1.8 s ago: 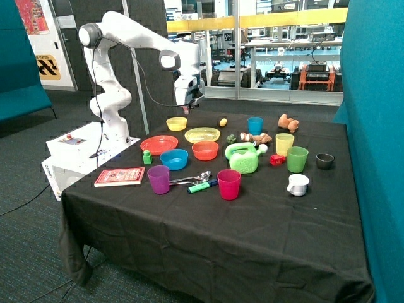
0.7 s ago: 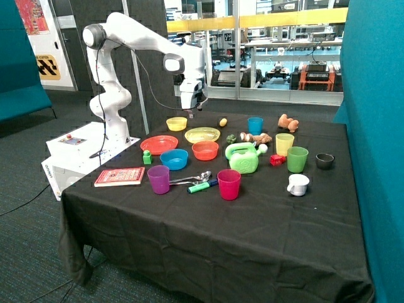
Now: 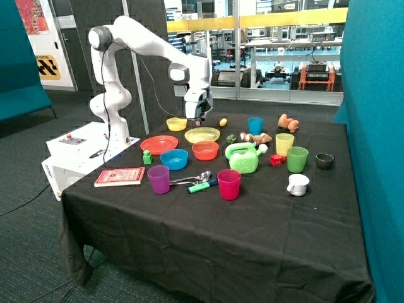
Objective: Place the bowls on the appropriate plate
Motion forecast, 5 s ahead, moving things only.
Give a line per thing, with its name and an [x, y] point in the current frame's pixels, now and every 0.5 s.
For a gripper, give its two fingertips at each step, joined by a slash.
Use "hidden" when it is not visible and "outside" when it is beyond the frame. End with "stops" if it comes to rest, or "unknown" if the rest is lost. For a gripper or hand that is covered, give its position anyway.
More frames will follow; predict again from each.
gripper: [200, 124]/[203, 122] [203, 130]/[206, 127] [206, 135]/[209, 131] [207, 137]/[210, 133] [205, 140]/[209, 136] [206, 143]/[210, 139] stops

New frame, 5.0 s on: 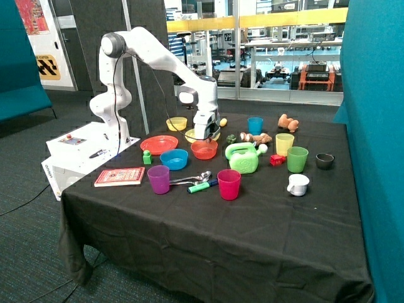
red bowl: [204, 149] [202, 141] [199, 133] [191, 126] [181, 123] [169, 126] [161, 131] [161, 135] [162, 138] stops
gripper: [209, 143]/[209, 142] [207, 136]/[207, 135] [203, 126]/[203, 125] [194, 118]/[195, 118] [183, 117]/[183, 117] [172, 119]/[172, 119] [165, 125]/[165, 125] [165, 130]/[165, 130] [166, 133]/[166, 132] stops

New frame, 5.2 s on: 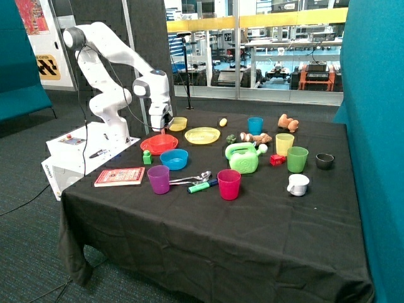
gripper: [164, 134]/[166, 132] [169, 130]/[171, 126] [180, 123]/[180, 120] [182, 120]/[181, 117] [180, 120]/[179, 118] [179, 123]/[178, 120] [179, 125]/[178, 122] [179, 127]/[179, 124] [179, 128]/[178, 125] stops

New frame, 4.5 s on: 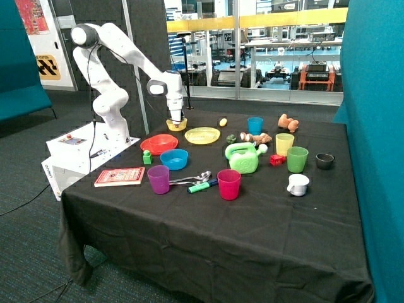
yellow bowl: [177, 124] [176, 124] [175, 124] [177, 123] [179, 120] [186, 117] [190, 120] [195, 122] [199, 125] [201, 129] [202, 131]
gripper: [178, 128]/[177, 126] [176, 128]/[176, 127] [176, 127]/[176, 127] [178, 124]/[178, 124] [180, 120]/[180, 120] [187, 118]/[187, 118] [192, 118]/[192, 118] [195, 121]/[195, 121] [198, 126]/[198, 125] [200, 130]/[200, 130] [201, 133]/[201, 133]

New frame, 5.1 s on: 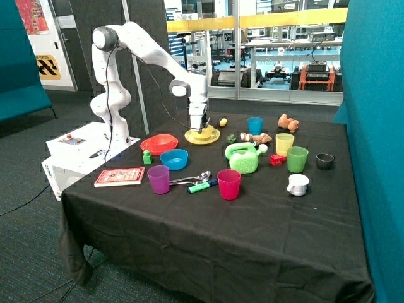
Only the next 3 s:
gripper: [201, 133]/[201, 133] [200, 134]/[200, 134] [199, 134]/[199, 133] [197, 133]/[198, 129] [195, 128]/[196, 124] [191, 125]/[193, 121] [190, 124]/[191, 120]

